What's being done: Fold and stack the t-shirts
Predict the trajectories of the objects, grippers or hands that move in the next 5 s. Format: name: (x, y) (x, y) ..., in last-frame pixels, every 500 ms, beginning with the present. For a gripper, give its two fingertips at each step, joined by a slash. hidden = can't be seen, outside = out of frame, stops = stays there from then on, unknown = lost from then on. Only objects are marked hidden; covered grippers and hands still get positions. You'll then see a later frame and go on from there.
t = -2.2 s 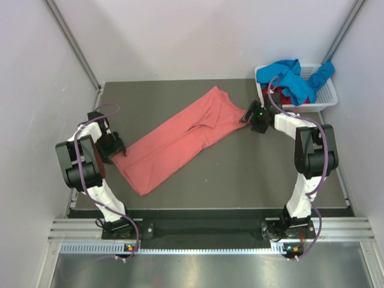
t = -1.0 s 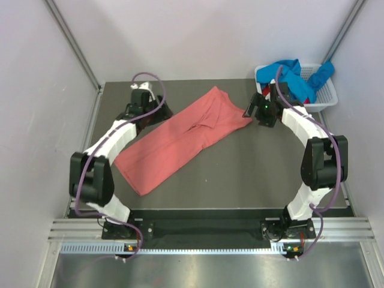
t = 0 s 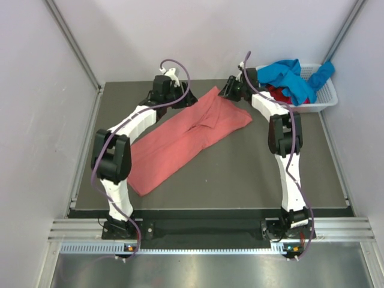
robot's left gripper: (187, 102)/(197, 100) (181, 110)/(191, 108) (179, 110)/(190, 108) (176, 111)/(187, 109) (176, 111)/(187, 109) (174, 110)/(184, 107) (173, 110)/(183, 107) (172, 110)/(182, 107) (170, 109)/(181, 106) stops
robot's right gripper: (218, 95)/(223, 97) (217, 102)/(221, 104) (217, 102)/(222, 104) (216, 99)/(220, 101) (219, 102)/(224, 104) (217, 99)/(221, 101) (218, 97)/(218, 97) (212, 96)/(212, 96) (205, 93)/(205, 93) (203, 90)/(203, 90) (205, 94)/(205, 94)

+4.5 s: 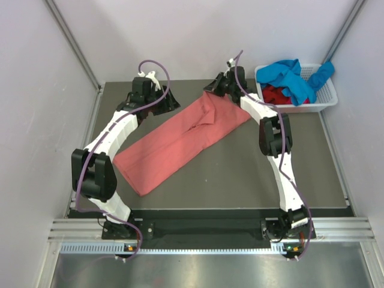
robot's left gripper: (169, 109)/(179, 105) (168, 108)/(178, 105) (168, 108)/(178, 105) (168, 106)/(178, 102) (169, 106)/(179, 102) (168, 105)/(178, 101) (167, 105)/(177, 101) (163, 105)/(173, 101) (161, 107)/(171, 103) stops
robot's right gripper: (203, 90)/(203, 90) (205, 94)/(205, 94) (211, 92)/(212, 93) (215, 106)/(221, 109) (214, 109)/(221, 112) (208, 111)/(213, 113) (200, 107)/(202, 109) (190, 107)/(195, 109) (197, 109)/(203, 112) (189, 115)/(194, 117) (179, 112)/(186, 115)

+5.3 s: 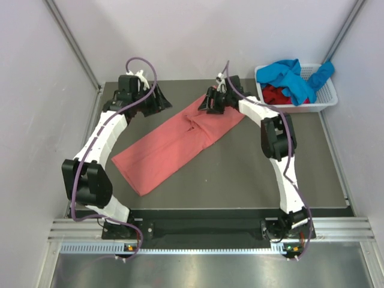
robot's left gripper: (161, 110)/(172, 106) (186, 121)/(196, 116) (187, 116)/(195, 110) (186, 119)/(191, 116) (187, 118)/(189, 117) (189, 117)/(190, 117) (188, 117)/(188, 117) (179, 124)/(182, 123) (177, 124)/(183, 122) (178, 128)/(184, 125) (179, 128)/(184, 125)
robot's right gripper: (198, 110)/(206, 113) (232, 103)/(240, 106) (240, 109)/(248, 111) (241, 113)/(249, 115) (242, 111)/(248, 112) (242, 111)/(249, 113) (248, 115)/(248, 115) (250, 117)/(253, 117) (222, 88)/(233, 88) (205, 99)/(211, 99) (203, 97)/(207, 97)

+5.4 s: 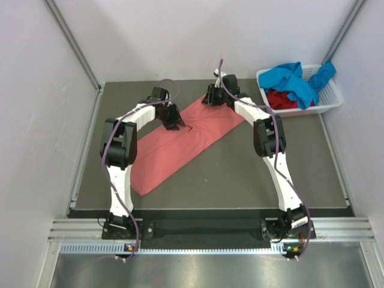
salmon pink t-shirt: (180, 140) (180, 140) (180, 140) (180, 140) (180, 140) (180, 140) (180, 140) (180, 140) (184, 136) (187, 133) (187, 133)
robot's left gripper: (179, 129)/(185, 126) (180, 128)/(185, 125) (179, 128)/(185, 125) (182, 121)/(188, 117) (180, 119)/(186, 115) (141, 124)/(151, 120) (132, 147)/(142, 142) (133, 148)/(142, 142) (132, 150)/(142, 144) (131, 150)/(146, 143) (125, 152)/(138, 145)
robot's right gripper: (201, 103)/(205, 103) (201, 100)/(201, 100) (201, 99)/(201, 99) (206, 95)/(206, 95) (208, 96)/(215, 97) (235, 80)/(249, 84) (239, 126)/(247, 131) (237, 118)/(244, 123) (239, 107)/(239, 107) (235, 95)/(244, 98) (203, 132)/(214, 134)

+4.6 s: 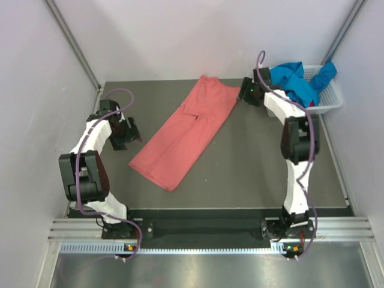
salmon pink t-shirt: (187, 133) (187, 133) (187, 133) (189, 133) (191, 134) (196, 138) (202, 146) (207, 152) (208, 148) (209, 138) (209, 132)
robot's left gripper: (127, 149)/(142, 141) (125, 153)/(137, 147) (128, 161)/(140, 155) (128, 163)/(140, 157) (128, 165)/(140, 158) (133, 167)/(145, 157) (161, 200)/(173, 195) (171, 207)/(178, 204) (176, 201)/(176, 201) (184, 165)/(184, 165) (188, 143)/(188, 143)
robot's right gripper: (237, 99)/(248, 103) (191, 159)/(201, 161) (171, 180)/(177, 185) (170, 183)/(175, 189) (175, 186)/(175, 186) (202, 195)/(202, 195) (228, 210)/(228, 210) (230, 211)/(230, 211) (231, 209)/(231, 209) (234, 171)/(234, 171) (231, 147)/(231, 147)

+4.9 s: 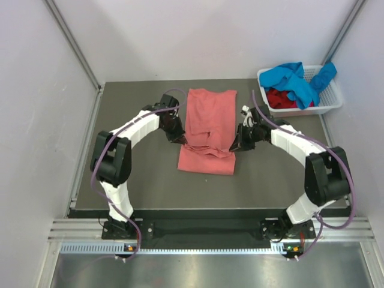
robot's left gripper: (187, 143)/(187, 143) (188, 137)/(188, 137) (188, 135)/(188, 135) (178, 130)/(189, 124) (199, 141)/(206, 140) (197, 159)/(202, 158) (197, 159)/(203, 158) (197, 153)/(205, 151) (189, 140)/(197, 138) (186, 140)/(194, 138) (186, 142)/(194, 139)
robot's right gripper: (231, 150)/(231, 150) (229, 142)/(229, 142) (232, 139)/(232, 139) (231, 123)/(237, 125) (225, 144)/(232, 144) (224, 147)/(229, 147) (219, 137)/(226, 137) (226, 126)/(234, 127) (218, 144)/(221, 144) (213, 143)/(216, 143) (210, 122)/(214, 122)

